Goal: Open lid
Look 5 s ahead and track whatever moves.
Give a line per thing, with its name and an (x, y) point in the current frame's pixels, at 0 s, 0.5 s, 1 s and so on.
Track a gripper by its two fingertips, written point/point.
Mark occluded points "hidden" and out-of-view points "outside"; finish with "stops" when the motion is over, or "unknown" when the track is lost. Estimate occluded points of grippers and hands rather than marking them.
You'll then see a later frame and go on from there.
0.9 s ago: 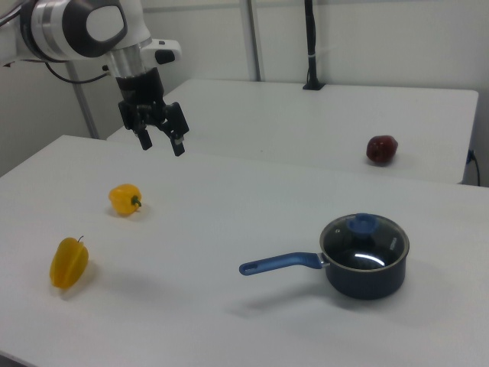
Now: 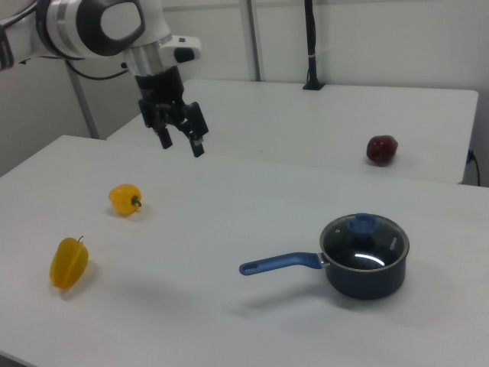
glass lid with blue knob: (364, 242) (364, 242) (364, 242) (364, 242) (364, 242) (364, 242) (364, 242) (365, 240) (361, 234) (324, 202) (288, 183)
black robot gripper: (167, 147)/(199, 155) (244, 161)/(277, 174) (322, 174)/(355, 193) (336, 196)/(369, 214) (347, 215)/(380, 232) (347, 216)/(376, 232) (353, 221)/(373, 233) (356, 220)/(373, 231) (352, 214)/(369, 225) (314, 185)/(330, 196) (277, 168)/(292, 178)

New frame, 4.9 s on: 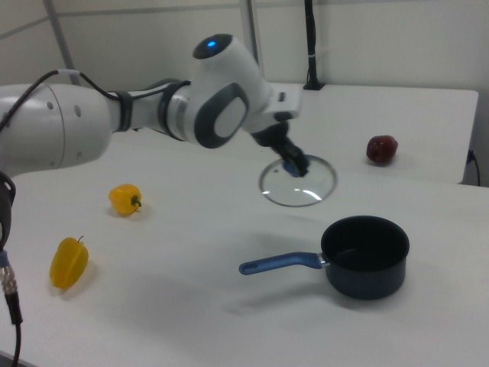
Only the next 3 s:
glass lid with blue knob: (298, 180) (265, 191) (231, 201) (203, 210) stops
black robot gripper: (287, 165)/(302, 175) (254, 176)/(268, 185) (221, 187)/(235, 194) (193, 196)/(207, 202) (193, 198)/(208, 204) (180, 184)/(200, 190) (163, 168)/(191, 174)

